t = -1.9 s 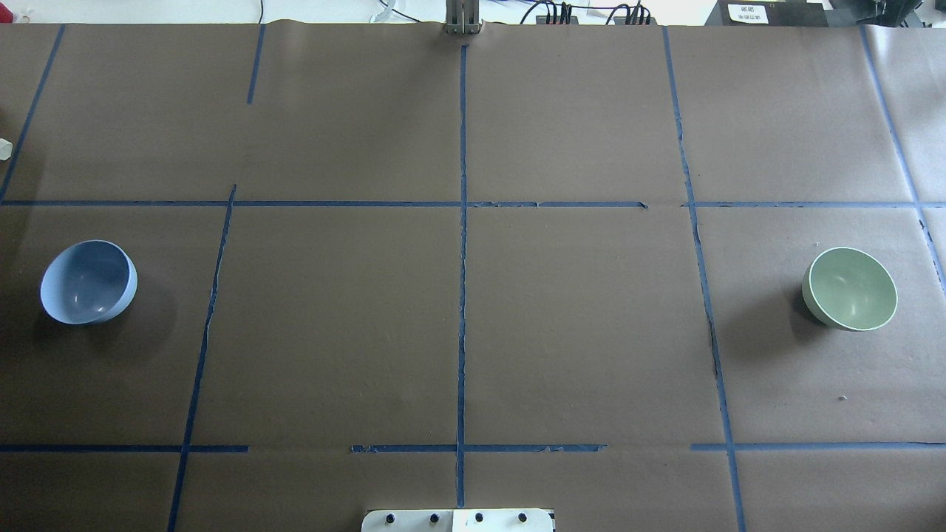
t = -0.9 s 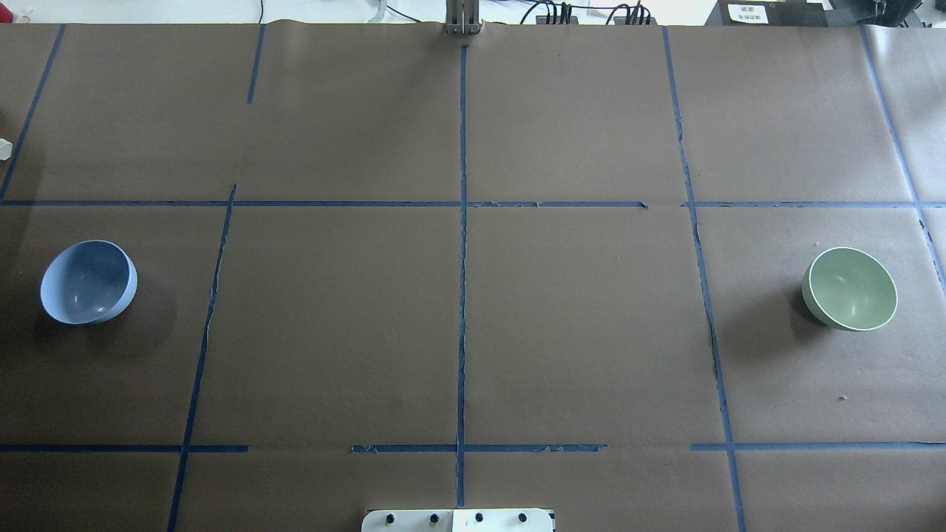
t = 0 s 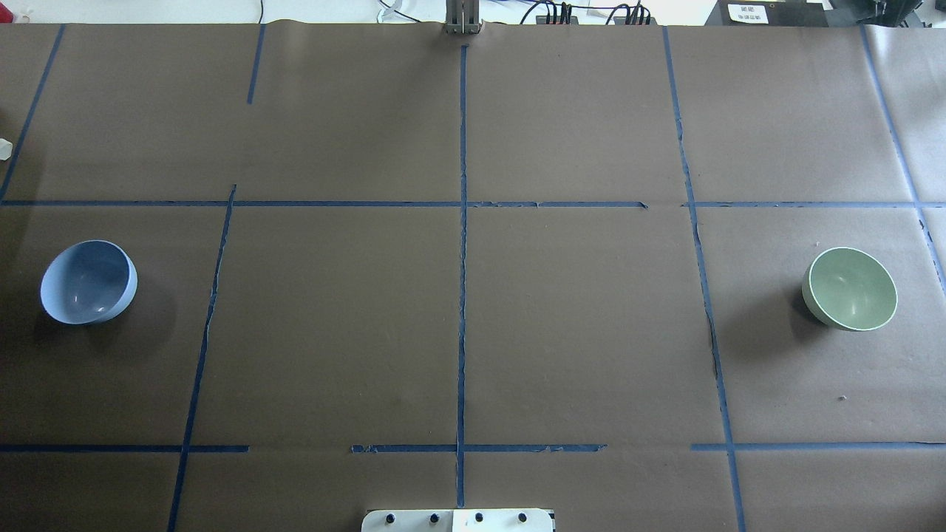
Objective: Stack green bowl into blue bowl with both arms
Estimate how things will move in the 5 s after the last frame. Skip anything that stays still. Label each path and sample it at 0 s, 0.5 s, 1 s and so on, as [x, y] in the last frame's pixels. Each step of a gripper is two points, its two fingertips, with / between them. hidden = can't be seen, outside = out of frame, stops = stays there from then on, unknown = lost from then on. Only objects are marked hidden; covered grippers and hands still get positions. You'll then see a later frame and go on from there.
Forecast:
blue bowl: [89, 282] [89, 282] [89, 282] [89, 282] [89, 282] [110, 269] [131, 256] [208, 238] [312, 260] [415, 282] [460, 297]
robot's left gripper: outside outside outside/[7, 240] [13, 275]/[64, 270] [31, 280]/[78, 276] [52, 283]/[71, 281] [81, 278]/[83, 278] [188, 217]/[191, 216] [346, 263]/[348, 262] [410, 302]/[412, 301] [416, 311]/[425, 308]

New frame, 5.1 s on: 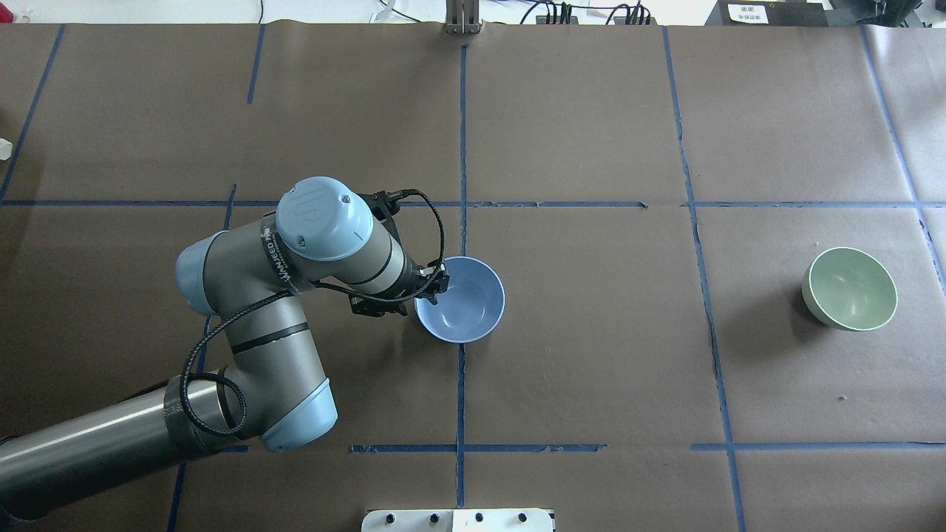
green bowl: [850, 290] [850, 290] [850, 290] [850, 290] [850, 290] [847, 280] [817, 242] [678, 214] [540, 186] [464, 254] [454, 275]
robot's left gripper: [406, 307]/[429, 298] [329, 252]/[385, 228] [252, 233]/[315, 212] [181, 227]/[248, 213] [173, 225]/[240, 211] [170, 220]/[237, 206] [140, 216]/[207, 211] [55, 184]/[121, 193] outside/[34, 165] outside/[3, 165] outside
robot's right gripper: outside outside [922, 233]/outside [875, 268]/[924, 274] [862, 284]/[906, 290] [871, 288]/[876, 288] [840, 249]/[843, 250] [718, 176]/[720, 178] [567, 208]/[569, 209] [492, 274]/[495, 275] [484, 287]/[487, 288]

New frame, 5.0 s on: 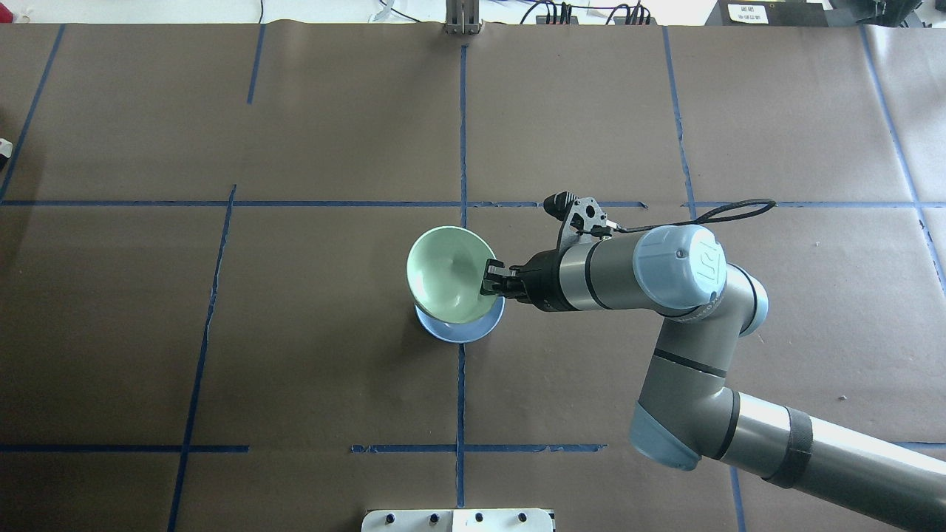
green bowl: [454, 275] [464, 293] stops
robot's right gripper: [484, 287]/[487, 288] [485, 264]/[505, 272] [501, 227]/[549, 250] [597, 174]/[654, 188] [769, 168]/[826, 162] [938, 202]/outside outside outside outside outside outside

